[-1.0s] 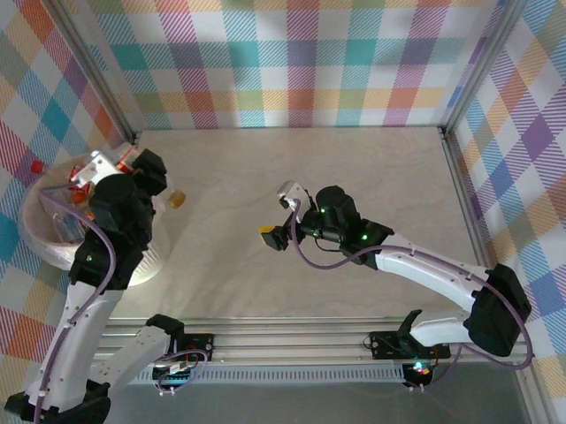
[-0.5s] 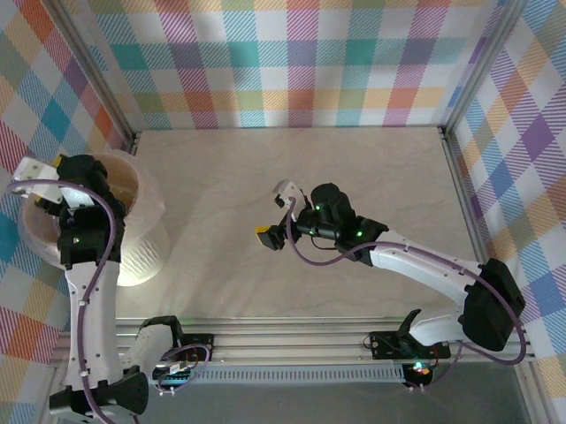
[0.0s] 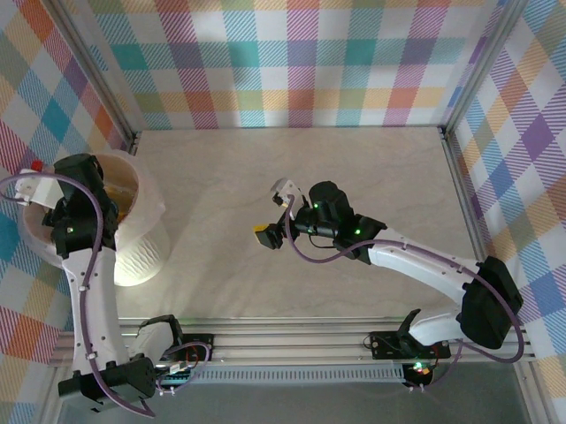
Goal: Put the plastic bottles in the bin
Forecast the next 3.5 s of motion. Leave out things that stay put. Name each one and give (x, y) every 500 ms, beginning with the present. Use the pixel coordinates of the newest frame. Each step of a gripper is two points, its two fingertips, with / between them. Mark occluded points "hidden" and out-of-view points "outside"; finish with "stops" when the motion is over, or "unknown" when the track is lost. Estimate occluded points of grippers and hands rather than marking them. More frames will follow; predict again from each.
robot's left gripper: (50, 208)/(68, 176) (47, 193)/(71, 154) (122, 147)/(146, 125) (198, 152)/(229, 151) (197, 185)/(229, 187) (188, 205)/(219, 207) (178, 213)/(208, 211) (176, 208)/(206, 206)
robot's right gripper: (254, 225)/(274, 198) (254, 225)/(274, 198) (261, 214)/(285, 190) (329, 180)/(363, 170) (394, 200)/(428, 203) (382, 213)/(412, 215) (374, 209)/(401, 208) (373, 200)/(402, 198)

